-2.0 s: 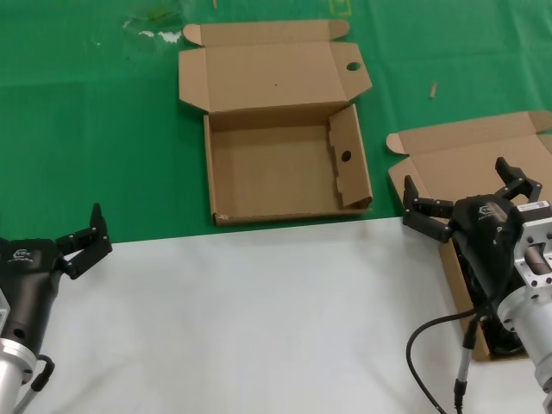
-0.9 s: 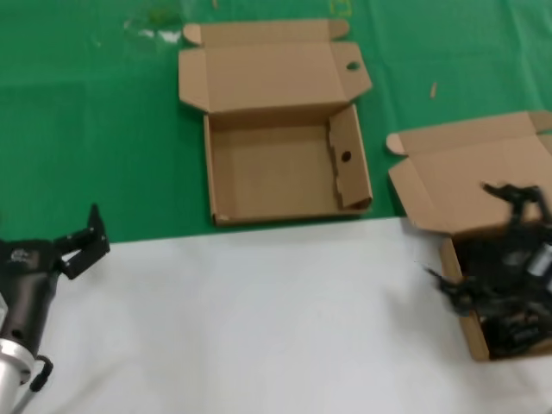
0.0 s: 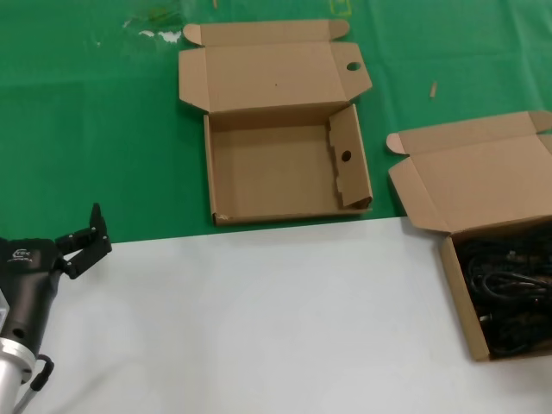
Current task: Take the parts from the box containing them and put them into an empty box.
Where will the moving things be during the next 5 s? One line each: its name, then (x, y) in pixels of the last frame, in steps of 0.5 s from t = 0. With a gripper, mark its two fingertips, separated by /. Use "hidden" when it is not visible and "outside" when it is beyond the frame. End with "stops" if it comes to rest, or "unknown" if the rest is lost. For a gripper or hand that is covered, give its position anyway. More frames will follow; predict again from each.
bundled black power cable: (536, 287) (536, 286) (535, 281) (531, 272) (492, 239) (387, 178) (294, 151) (277, 150) (284, 152) (272, 157) (272, 156)
robot's right gripper: outside (546, 315)/(547, 244) (544, 307)/(543, 263) (537, 291)/(536, 275) (522, 250)/(522, 245) (381, 176)/(380, 171) (271, 152)/(270, 147) (286, 154)/(285, 149) (288, 157)/(285, 146) (292, 168)/(284, 134) (299, 180)/(285, 120)

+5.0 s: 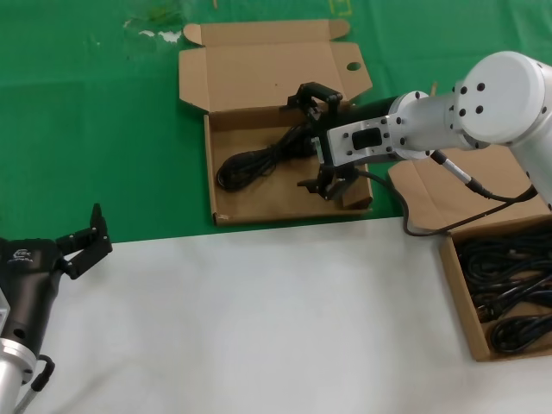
robot's right gripper: (299, 180)/(285, 120) (304, 188)/(287, 111) (293, 192)/(281, 109) (265, 191)/(278, 106) (266, 181)/(308, 104) (300, 172)/(366, 113) (360, 173)/(443, 140) (406, 181)/(494, 164) stops

